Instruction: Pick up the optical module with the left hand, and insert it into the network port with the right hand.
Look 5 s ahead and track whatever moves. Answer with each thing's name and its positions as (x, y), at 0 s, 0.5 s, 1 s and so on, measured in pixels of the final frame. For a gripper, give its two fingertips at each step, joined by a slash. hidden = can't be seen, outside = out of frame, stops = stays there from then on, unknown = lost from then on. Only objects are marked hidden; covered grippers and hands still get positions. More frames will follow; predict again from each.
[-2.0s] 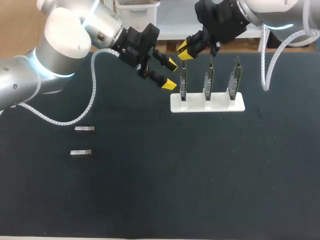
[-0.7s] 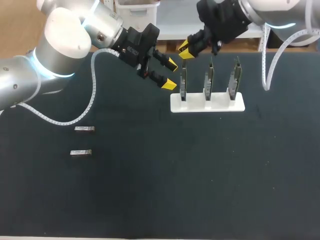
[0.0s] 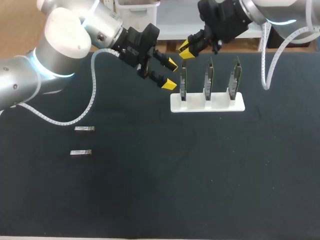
silver optical module: (184, 61) (184, 61) (184, 63) (184, 65) (183, 67) stops
robot's right gripper: (183, 55)/(182, 51) (182, 54)/(182, 51) (182, 57)/(182, 54) (182, 59)/(182, 54) (186, 61)/(184, 44) (186, 55)/(185, 49) (184, 57)/(183, 57) (182, 58)/(182, 58) stops

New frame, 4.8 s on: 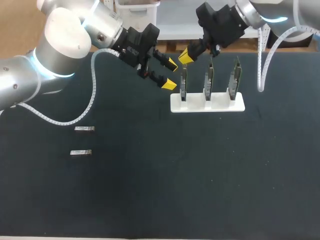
robot's left gripper: (175, 69)/(174, 86) (175, 69)/(174, 86) (175, 69)/(174, 86) (175, 69)/(174, 86) (175, 69)/(174, 86) (175, 69)/(174, 86) (175, 69)/(174, 86) (175, 69)/(174, 86) (175, 69)/(174, 86) (173, 71)/(171, 89) (137, 69)/(135, 88)
robot's right gripper: (182, 61)/(182, 60) (182, 59)/(182, 59) (186, 47)/(186, 47) (212, 50)/(212, 50) (221, 55)/(221, 55) (221, 58)/(221, 58) (220, 60)/(220, 60) (220, 61)/(220, 60) (223, 67)/(217, 55) stops

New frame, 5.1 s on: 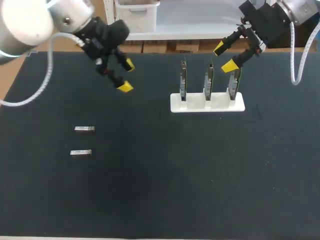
silver optical module: (85, 129) (85, 129) (85, 129) (85, 129) (85, 129) (85, 129) (85, 129) (85, 130) (86, 128) (88, 108) (100, 66)
robot's left gripper: (131, 70)/(129, 89) (96, 92)/(95, 114) (81, 109)/(78, 134) (78, 115)/(74, 138) (78, 119)/(75, 142) (80, 121)/(77, 144) (80, 122)/(77, 144) (80, 127)/(78, 140) (79, 132)/(78, 135) (81, 115)/(82, 118) (89, 69)/(90, 72)

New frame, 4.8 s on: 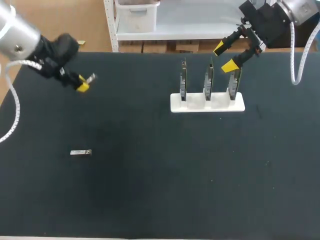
silver optical module: (89, 80) (121, 36) (152, 19) (182, 20) (207, 22) (211, 30) (214, 39) (215, 43) (215, 44) stops
robot's left gripper: (84, 85)/(85, 88) (113, 38)/(114, 41) (160, 15)/(160, 18) (195, 22)/(195, 25) (208, 28)/(209, 31) (214, 39)/(215, 41) (216, 46)/(216, 49) (214, 50)/(215, 52) stops

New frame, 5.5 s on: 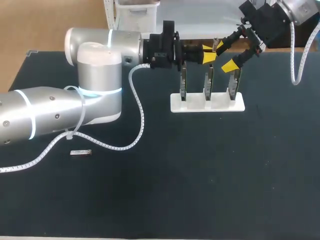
robot's left gripper: (214, 53)/(215, 56) (214, 53)/(215, 55) (214, 53)/(215, 55) (214, 53)/(215, 55) (214, 53)/(215, 55) (214, 53)/(215, 55) (214, 53)/(215, 55) (214, 53)/(215, 55) (214, 53)/(215, 56) (213, 47)/(216, 62) (207, 46)/(210, 65)
robot's right gripper: (224, 69)/(216, 54) (224, 69)/(216, 53) (225, 54)/(219, 38) (221, 53)/(216, 36) (218, 51)/(213, 34) (216, 51)/(212, 33) (216, 51)/(212, 34) (214, 44)/(213, 40) stops

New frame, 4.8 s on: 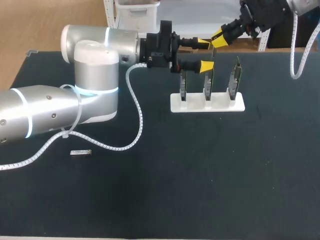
robot's left gripper: (209, 47)/(212, 65) (203, 51)/(206, 70) (203, 53)/(204, 71) (203, 55)/(205, 72) (203, 57)/(204, 74) stops

